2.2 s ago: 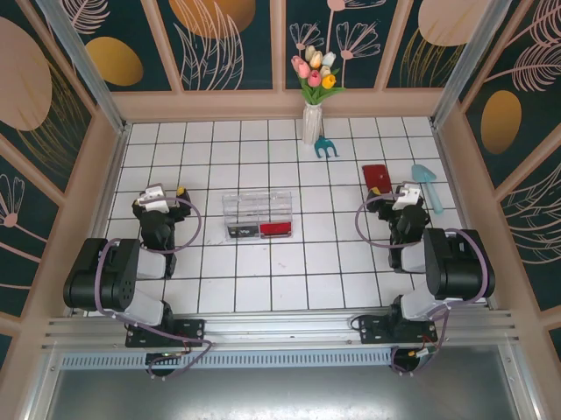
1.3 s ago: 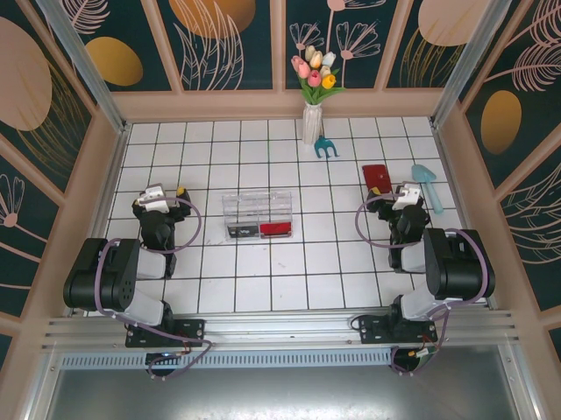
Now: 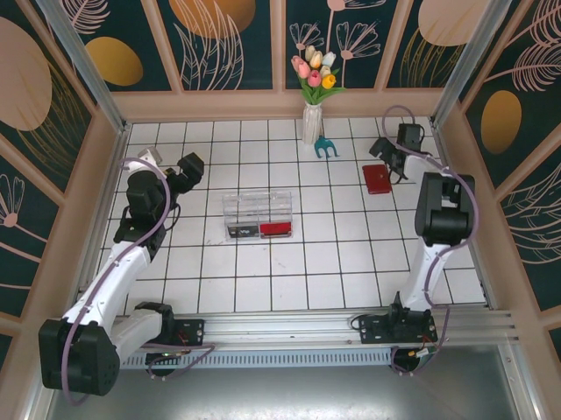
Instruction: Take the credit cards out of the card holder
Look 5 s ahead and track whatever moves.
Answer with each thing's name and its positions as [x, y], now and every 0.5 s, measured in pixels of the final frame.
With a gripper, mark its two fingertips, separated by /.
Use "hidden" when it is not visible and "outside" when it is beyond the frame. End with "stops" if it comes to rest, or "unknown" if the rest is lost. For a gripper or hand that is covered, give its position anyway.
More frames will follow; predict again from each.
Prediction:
red card holder: [377, 178] [366, 187] [355, 197] [344, 208] [333, 220] [328, 222] [325, 222] [324, 225] [327, 230] stops
robot's left gripper: [172, 169]/[195, 156] [175, 173]/[197, 160] [179, 172]/[200, 161] [231, 196]/[252, 191] [234, 199]/[256, 194] [234, 199]/[256, 194] [238, 201]/[260, 195] [290, 223]/[294, 222] [312, 228]/[313, 228] [319, 232]/[320, 232] [317, 232]/[317, 231]
robot's right gripper: [379, 150]/[401, 165] [367, 163]/[382, 172] [332, 195]/[347, 201] [320, 205]/[335, 206] [328, 217]/[339, 216] [332, 217]/[337, 216] [334, 216]/[335, 216] [328, 225]/[328, 225] [331, 229]/[332, 229] [330, 228]/[330, 228] [338, 226]/[338, 226]

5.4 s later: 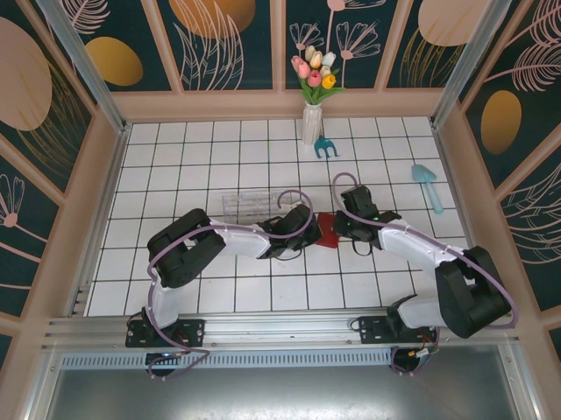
red card holder: [328, 230] [327, 230] [327, 231] [326, 231] [325, 231] [326, 231] [331, 231] [339, 231] [342, 239] stops
robot's left gripper: [317, 232]/[317, 231] [316, 232]/[317, 232] [312, 235]/[312, 234] [305, 234]/[307, 233] [305, 234]/[307, 233] [308, 234]/[310, 234] [320, 237]/[321, 237] [317, 238]/[317, 238] [317, 235]/[318, 235] [333, 235]/[334, 235] [334, 236]/[334, 235]
robot's right gripper: [339, 224]/[342, 225] [328, 227]/[338, 228] [328, 227]/[340, 226] [324, 229]/[337, 228] [329, 228]/[334, 228] [332, 227]/[332, 227] [330, 227]/[331, 227] [347, 226]/[347, 226] [347, 234]/[347, 234] [343, 236]/[343, 236] [354, 231]/[354, 231]

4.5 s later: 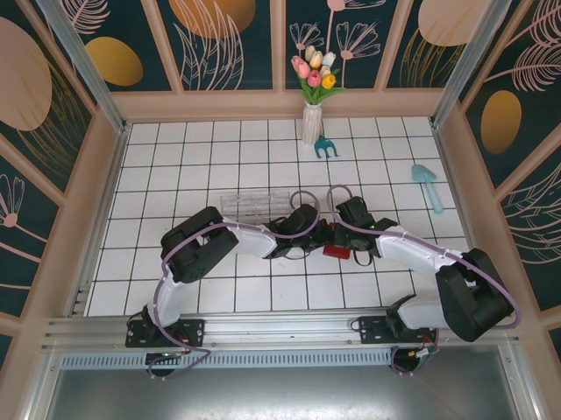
robot's left gripper: [333, 235]/[334, 235] [334, 236]/[334, 235] [334, 236]/[335, 235] [334, 235]/[335, 235] [333, 228]/[337, 227] [345, 216]/[348, 215] [343, 223]/[344, 223] [343, 222]/[343, 222] [342, 222]/[343, 222] [340, 223]/[341, 223] [337, 225]/[340, 223]
robot's right gripper: [343, 236]/[343, 236] [354, 231]/[354, 231] [342, 234]/[350, 235] [341, 238]/[350, 238] [342, 236]/[353, 237] [339, 235]/[351, 235] [338, 238]/[349, 238] [339, 237]/[348, 237] [347, 236]/[347, 236] [359, 232]/[360, 232] [363, 228]/[363, 228]

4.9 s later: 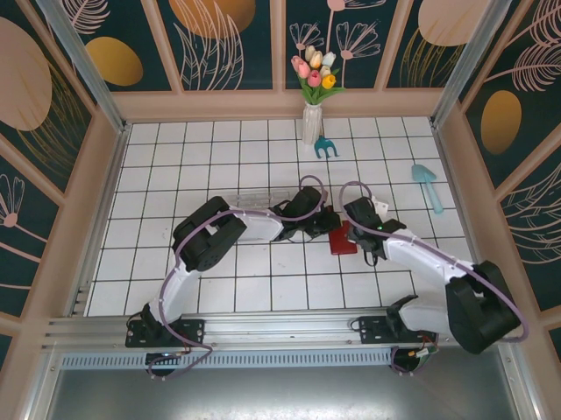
red card holder: [342, 238] [337, 235] [319, 238] [330, 236] [331, 236] [332, 236] [332, 237] [330, 237] [328, 236] stops
robot's left gripper: [339, 224]/[340, 223] [325, 207]/[333, 204] [304, 209]/[312, 207] [312, 228]/[319, 227] [318, 234]/[325, 233] [339, 240]/[340, 240] [334, 240]/[337, 239] [316, 239]/[328, 237] [311, 237]/[323, 234] stops
robot's right gripper: [366, 230]/[366, 231] [346, 220]/[347, 220] [344, 216]/[344, 216] [365, 227]/[370, 230] [351, 219]/[363, 223] [356, 215]/[357, 215] [356, 231]/[356, 231] [358, 238]/[358, 238] stops

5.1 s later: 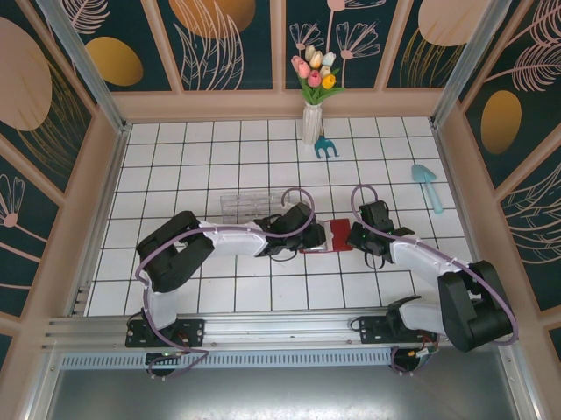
robot's left gripper: [309, 238]/[321, 235] [303, 235]/[316, 232] [309, 238]/[321, 235] [320, 234]/[332, 232] [321, 233]/[336, 231] [317, 230]/[332, 228] [305, 235]/[321, 232] [304, 239]/[320, 237] [315, 238]/[330, 236] [316, 236]/[330, 234] [308, 238]/[324, 235]

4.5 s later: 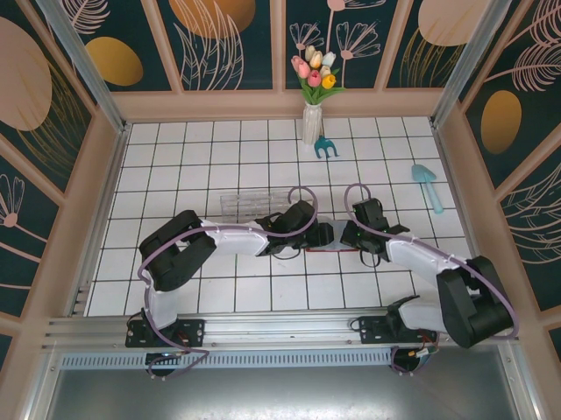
robot's left gripper: [315, 236]/[330, 234] [308, 238]/[324, 235] [314, 237]/[329, 234] [308, 234]/[324, 232] [312, 237]/[327, 235] [325, 236]/[340, 234] [338, 230]/[353, 228] [332, 228]/[346, 228] [314, 230]/[315, 230] [311, 234]/[312, 234] [311, 234]/[312, 234]
robot's right gripper: [350, 235]/[350, 235] [357, 237]/[357, 237] [355, 237]/[355, 238] [355, 237]/[355, 237] [355, 237]/[355, 237] [355, 237]/[355, 237] [365, 232]/[365, 232] [363, 227]/[364, 228] [341, 228]/[342, 229] [335, 231]/[337, 233] [331, 233]/[333, 234]

